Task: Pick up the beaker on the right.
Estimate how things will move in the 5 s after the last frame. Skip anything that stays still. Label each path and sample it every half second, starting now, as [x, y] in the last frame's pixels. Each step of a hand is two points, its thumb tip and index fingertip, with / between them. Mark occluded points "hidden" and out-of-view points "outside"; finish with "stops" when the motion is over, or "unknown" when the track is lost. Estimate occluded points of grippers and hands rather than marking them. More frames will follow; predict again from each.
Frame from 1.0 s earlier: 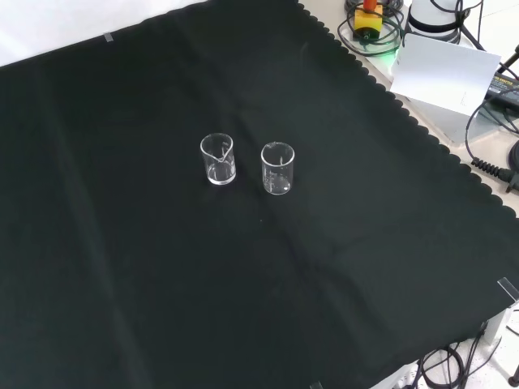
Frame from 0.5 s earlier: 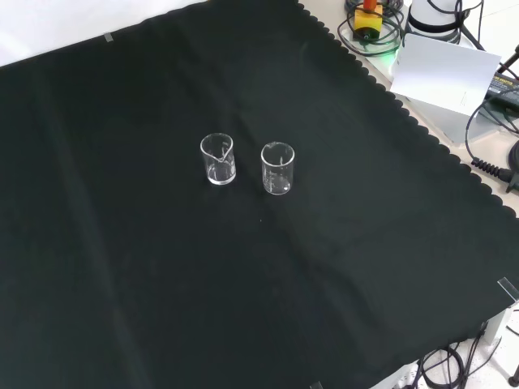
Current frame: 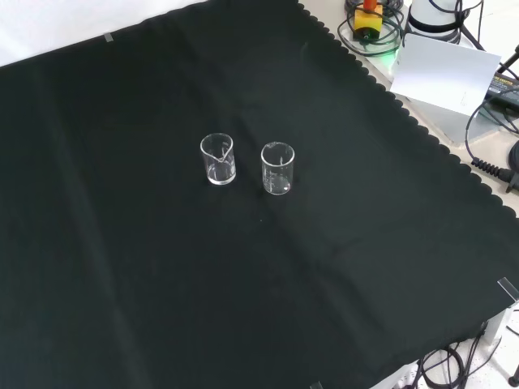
five-fingered robot hand: outside outside outside [231, 50]/[172, 38] [221, 67]/[161, 56] [232, 102]/[174, 102] [240, 124]/[182, 130] [243, 133]/[184, 141] [244, 139]/[185, 149] [245, 145]/[185, 154] [245, 151]/[186, 160]

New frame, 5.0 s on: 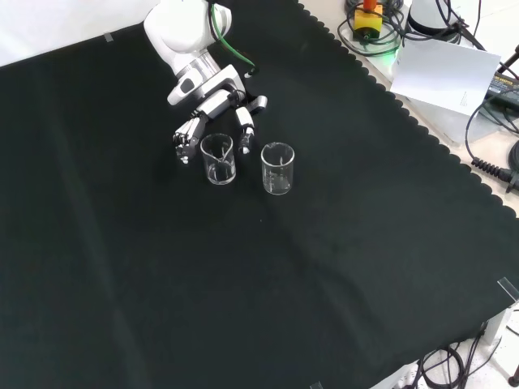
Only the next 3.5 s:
clear glass beaker: [218, 159] [218, 159] [218, 159] [218, 157] [217, 156] [217, 140] [217, 120] [217, 109]
five-fingered robot hand: [245, 151]/[186, 160] [244, 155]/[191, 166] [240, 156]/[188, 167] [240, 159]/[194, 168] [240, 162]/[199, 169] [241, 148]/[200, 153] [242, 130]/[199, 134] [242, 120]/[199, 122]

